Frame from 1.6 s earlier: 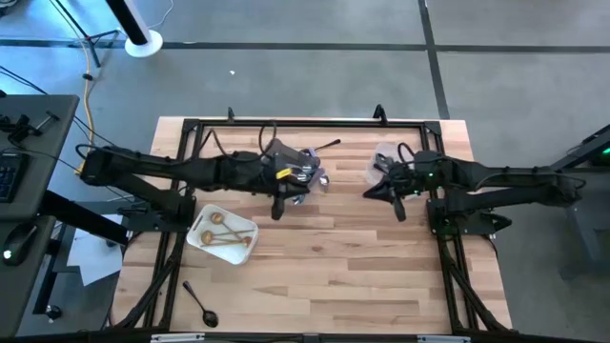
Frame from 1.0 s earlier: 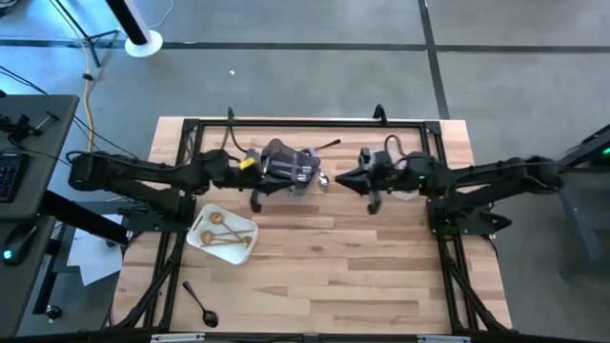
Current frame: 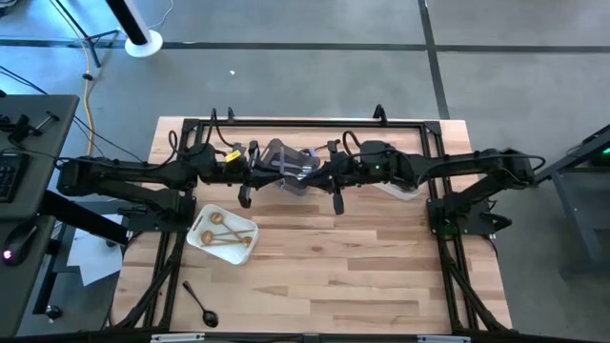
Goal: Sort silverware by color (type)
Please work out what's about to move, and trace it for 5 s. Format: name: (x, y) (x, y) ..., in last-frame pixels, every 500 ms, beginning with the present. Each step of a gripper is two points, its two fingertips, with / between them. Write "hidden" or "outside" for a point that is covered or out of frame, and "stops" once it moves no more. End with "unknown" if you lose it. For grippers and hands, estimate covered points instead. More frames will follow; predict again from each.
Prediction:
purple-handled spoon: (282, 169) (282, 169) (282, 166) (282, 155) (281, 143) (289, 154) (295, 163) (295, 168) hidden hidden (289, 168)
robot's left gripper: (284, 173)/(284, 174) (284, 173)/(284, 174) (284, 173)/(284, 174) (284, 173)/(284, 174) (279, 147)/(279, 148) (287, 148)/(287, 148) (288, 165)/(288, 165) (286, 170)/(286, 171) (287, 167)/(287, 170) (287, 165)/(287, 172) (293, 161)/(292, 171)

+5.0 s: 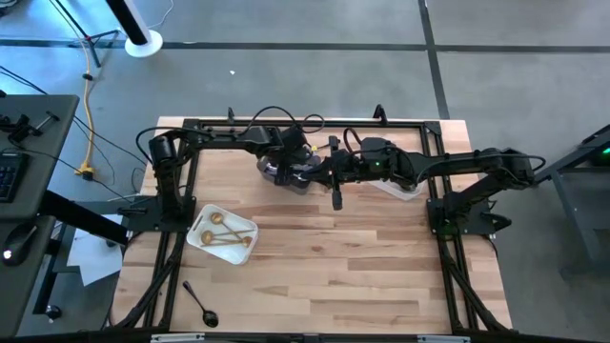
robot's left gripper: (293, 161)/(292, 171) (292, 146)/(293, 156) (272, 123)/(274, 134) (251, 144)/(251, 155) (256, 146)/(256, 157) (256, 143)/(256, 154) (255, 154)/(255, 155) stops
robot's right gripper: (302, 175)/(302, 175) (302, 170)/(302, 170) (323, 153)/(323, 153) (325, 166)/(325, 166) stops

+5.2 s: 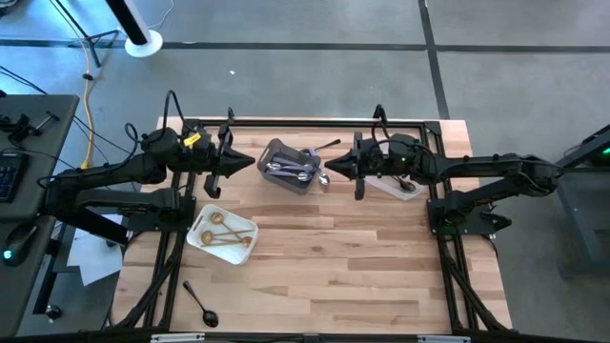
robot's left gripper: (255, 160)/(255, 160) (252, 157)/(252, 157) (250, 148)/(250, 148) stops
robot's right gripper: (325, 164)/(325, 164) (322, 150)/(322, 150) (322, 119)/(322, 119) (324, 144)/(327, 143) (334, 171)/(337, 169) (332, 188)/(335, 187) (325, 178)/(327, 177) (331, 192)/(333, 191) (343, 195)/(345, 194) (331, 190)/(332, 190) (330, 187)/(333, 190)

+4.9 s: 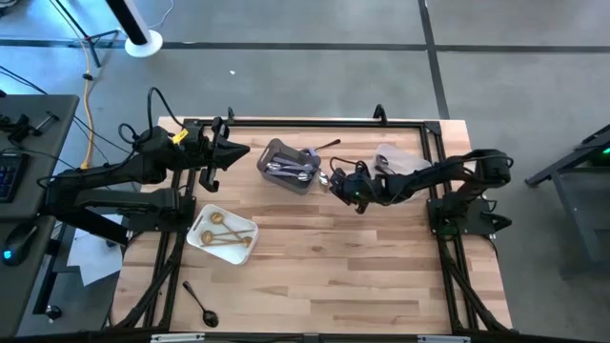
robot's right gripper: (331, 188)/(333, 191) (329, 185)/(332, 190) (327, 179)/(329, 184) (328, 179)/(330, 184) (329, 179)/(332, 183) (327, 178)/(330, 183) (325, 177)/(328, 182) (329, 177)/(330, 178) stops

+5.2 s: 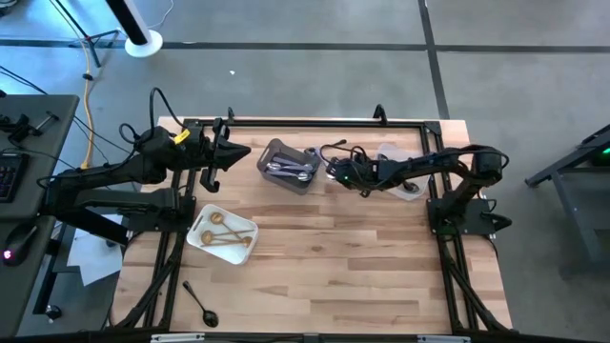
purple-handled spoon: (324, 164) (335, 152) (337, 142) (326, 127) (326, 122) (336, 128) (329, 131) (313, 138) (311, 139) (311, 139) (315, 131)
robot's left gripper: (251, 149)/(251, 149) (251, 149)/(251, 149) (251, 149)/(251, 149) (251, 149)/(251, 149) (266, 153)/(266, 153) (267, 147)/(267, 147) (267, 164)/(267, 165) (269, 160)/(267, 167) (271, 156)/(270, 169) (271, 156)/(270, 171) (284, 152)/(283, 167)
robot's right gripper: (337, 176)/(337, 176) (349, 164)/(349, 164) (357, 157)/(357, 157) (340, 133)/(340, 133) (348, 133)/(348, 133) (352, 142)/(352, 142) (346, 141)/(346, 141) (329, 149)/(329, 149) (328, 147)/(328, 147) (328, 147)/(328, 147) (331, 143)/(331, 143)

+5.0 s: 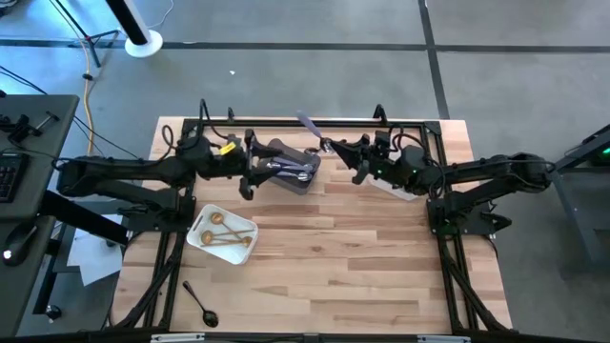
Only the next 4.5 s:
purple-handled spoon: (315, 131) (306, 136) (298, 141) (294, 147) (292, 148) (293, 148) (292, 147) (287, 144) (270, 138) (267, 135)
robot's left gripper: (284, 152)/(283, 167) (294, 144)/(294, 159) (294, 143)/(294, 157) (295, 139)/(296, 153) (295, 140)/(296, 153) (294, 141)/(295, 142) (295, 140)/(295, 141) (291, 137)/(291, 138) (269, 130)/(269, 131) (265, 125)/(265, 126)
robot's right gripper: (331, 143)/(331, 143) (321, 147)/(321, 147) (315, 155)/(315, 155) (311, 158)/(311, 158) (310, 159)/(310, 159) (310, 159)/(310, 159) (310, 158)/(310, 157) (311, 151)/(312, 146) (336, 142)/(340, 134) (368, 136)/(376, 129)

